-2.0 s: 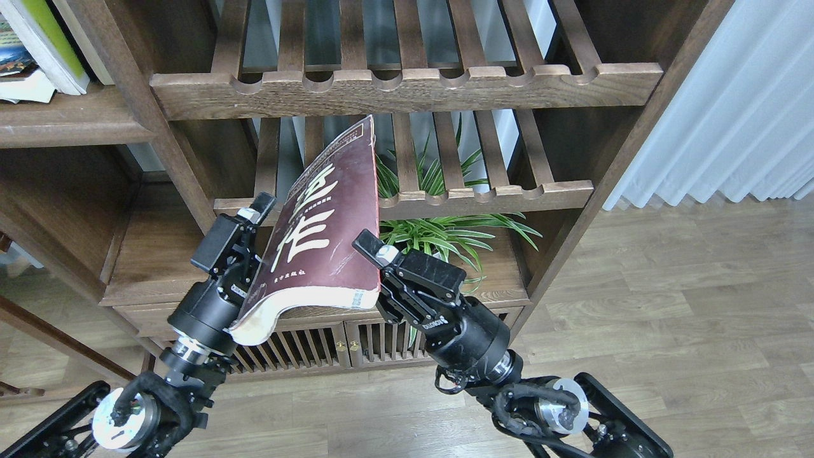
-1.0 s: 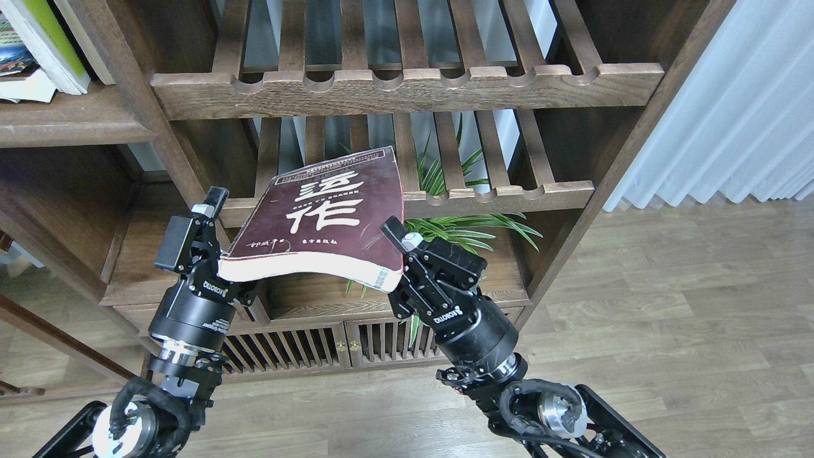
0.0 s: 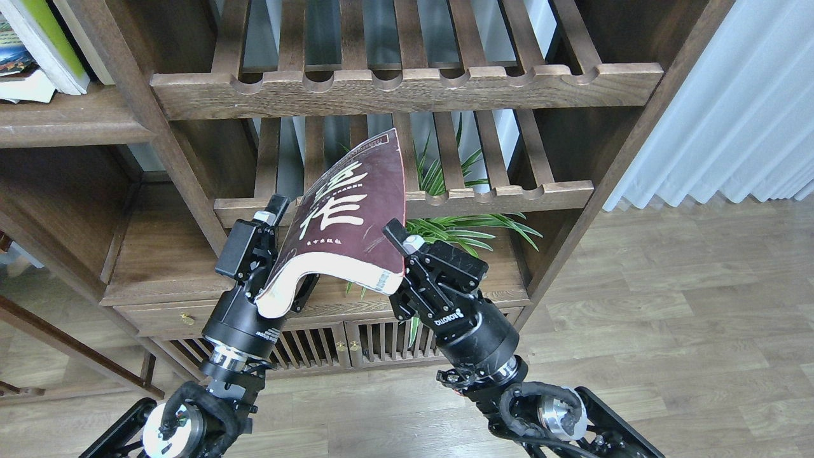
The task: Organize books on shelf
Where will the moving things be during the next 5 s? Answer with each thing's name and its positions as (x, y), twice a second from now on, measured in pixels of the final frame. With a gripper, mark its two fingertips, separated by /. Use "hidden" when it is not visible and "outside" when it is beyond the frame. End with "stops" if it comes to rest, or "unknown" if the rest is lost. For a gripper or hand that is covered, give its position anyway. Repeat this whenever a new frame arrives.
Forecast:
maroon book with white characters: (341, 218) (331, 234) (323, 253) (333, 258) (341, 234) (345, 226) (344, 215) (328, 227) (283, 256) (220, 267) (127, 231)
robot's left gripper: (289, 201)/(347, 222) (280, 223)/(336, 244) (288, 231)/(343, 253) (316, 243)/(371, 267) (284, 221)/(342, 240) (297, 204)/(353, 222) (311, 199)/(333, 206) (314, 212)/(314, 212) (259, 231)/(259, 231) (206, 262)/(206, 262) (105, 219)/(105, 220)
robot's right gripper: (367, 234)/(366, 234) (362, 240)/(362, 241) (343, 257)/(343, 257) (345, 251)/(345, 252) (371, 227)/(370, 227) (366, 231)/(366, 232) (364, 234)/(364, 234) (358, 241)/(357, 243) (337, 280)/(301, 336) (345, 314)/(314, 380) (347, 318)/(317, 384)

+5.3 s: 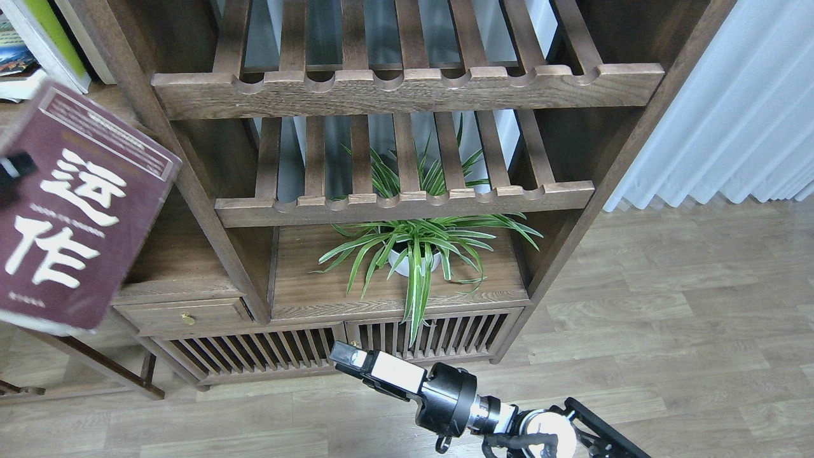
maroon book with white characters: (70, 210) (15, 127) hidden hidden hidden hidden hidden hidden (6, 48) stops
robot's left gripper: (35, 148)/(36, 149) outside outside outside outside outside outside outside outside outside outside
robot's right gripper: (348, 322)/(318, 387) (356, 315)/(326, 378) (360, 316)/(330, 378) (359, 320)/(331, 382) (366, 319)/(337, 380) (366, 319)/(337, 380) (367, 323)/(338, 384) (367, 324)/(338, 386) (369, 322)/(340, 383) (369, 323)/(340, 384) (369, 329)/(340, 391)

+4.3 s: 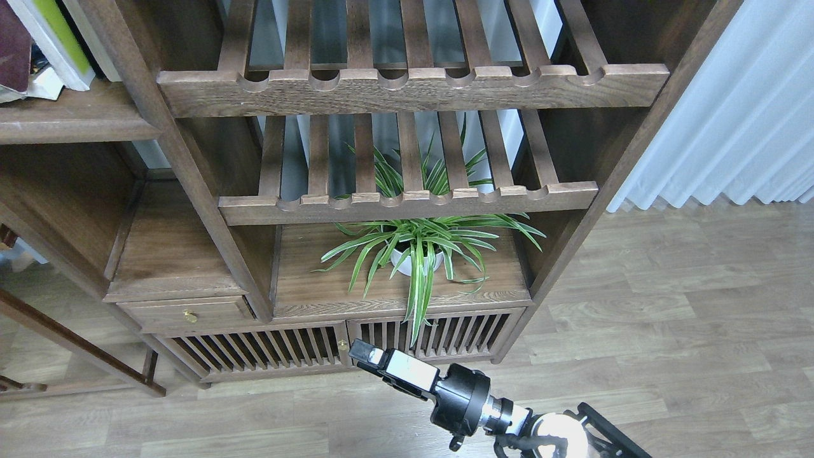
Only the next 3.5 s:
maroon book with white characters: (8, 51) (10, 48) (11, 45) (15, 55) (20, 66) (25, 66) stops

